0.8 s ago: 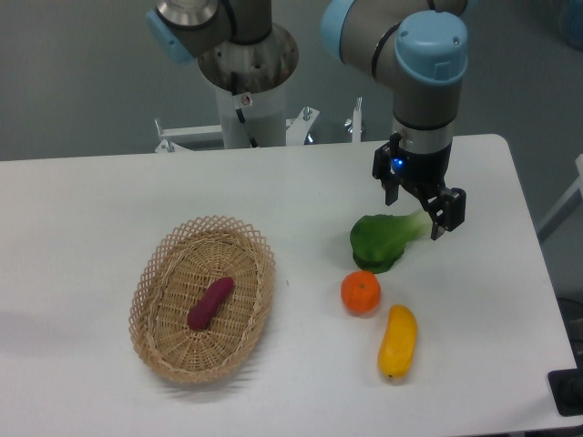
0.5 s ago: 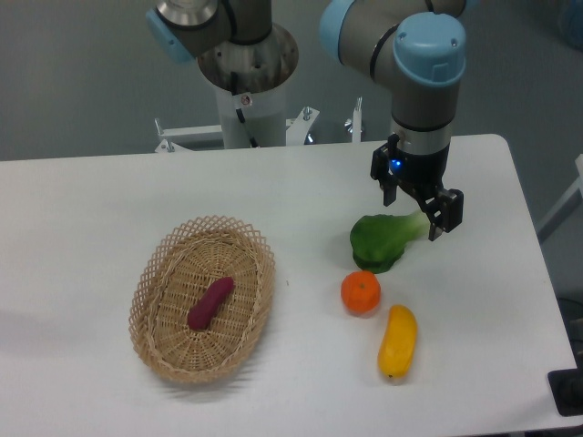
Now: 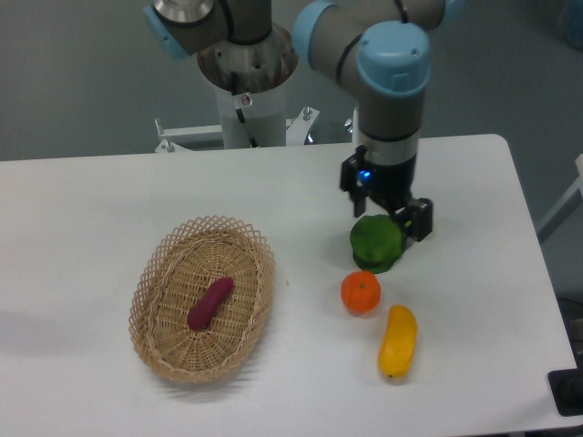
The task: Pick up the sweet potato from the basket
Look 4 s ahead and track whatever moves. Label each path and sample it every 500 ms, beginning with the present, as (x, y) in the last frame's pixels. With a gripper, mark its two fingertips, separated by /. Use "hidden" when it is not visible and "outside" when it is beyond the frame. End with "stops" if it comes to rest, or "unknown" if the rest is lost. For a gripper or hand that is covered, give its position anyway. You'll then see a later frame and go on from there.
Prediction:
purple sweet potato: (210, 303) (210, 303) (210, 303) (210, 303) (210, 303) (210, 303) (216, 310) (281, 309) (387, 263)
gripper: (405, 245)/(362, 215) (320, 276)/(269, 258) (253, 292)/(208, 272) (234, 305)/(193, 283) (228, 310)/(190, 288) (216, 304)/(210, 301) (221, 310)/(215, 306) (285, 306)/(279, 303) (409, 266)/(402, 262)

